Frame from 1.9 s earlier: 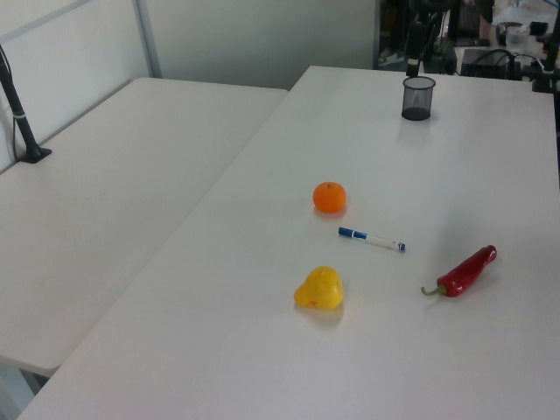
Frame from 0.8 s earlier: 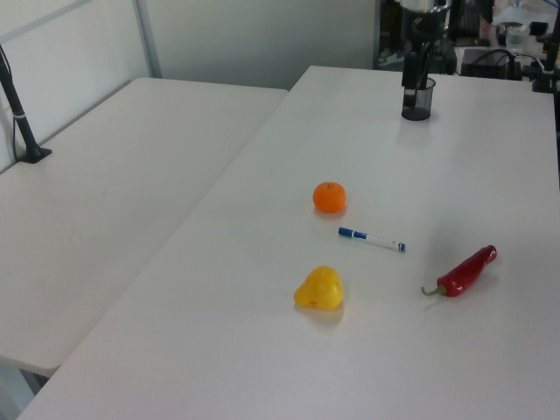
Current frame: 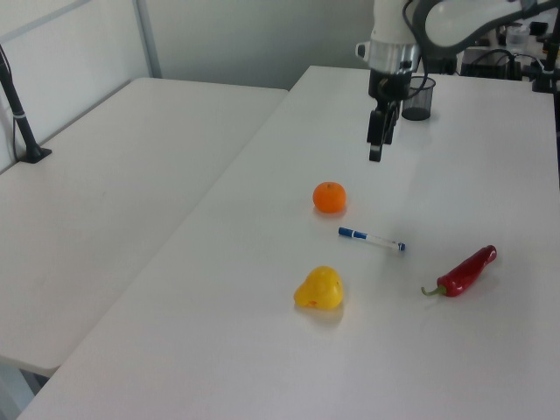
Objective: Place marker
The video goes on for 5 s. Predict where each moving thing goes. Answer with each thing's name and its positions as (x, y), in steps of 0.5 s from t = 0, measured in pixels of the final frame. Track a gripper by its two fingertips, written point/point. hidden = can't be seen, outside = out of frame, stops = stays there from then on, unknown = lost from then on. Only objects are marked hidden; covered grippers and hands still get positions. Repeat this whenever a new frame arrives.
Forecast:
blue and white marker: (372, 239) (372, 239) (372, 239) (372, 239) (372, 239) (371, 238) (367, 223) (374, 181) (396, 129) (421, 85) (421, 59)
gripper: (385, 145)/(374, 161) (376, 180)/(365, 198) (370, 202)/(357, 222) (368, 213)/(358, 233) (368, 227)/(359, 244) (364, 236)/(363, 240) (360, 226)/(359, 230) (362, 184)/(359, 188) (387, 128)/(384, 131) (414, 86)/(412, 89) (416, 66)/(413, 68)

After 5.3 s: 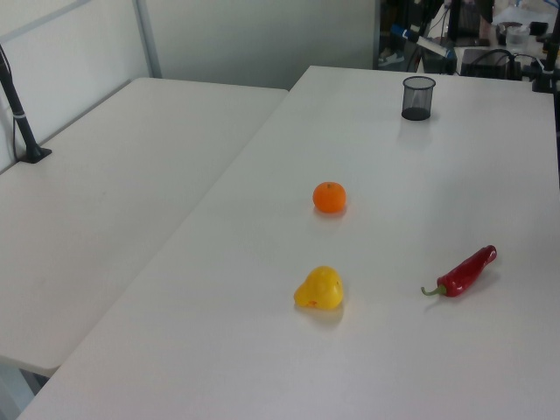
blue and white marker: (422, 42) (417, 20) (418, 30) (419, 41) (417, 55) (415, 65) (413, 84) (415, 93) stops
gripper: (415, 40)/(412, 42) (412, 15)/(408, 17) (418, 13)/(414, 14) (418, 36)/(413, 38) (414, 51)/(410, 53) (413, 63)/(408, 65) (418, 61)/(404, 68) (424, 55)/(402, 66) (439, 42)/(415, 53) (448, 27)/(423, 35) (453, 17)/(428, 24)

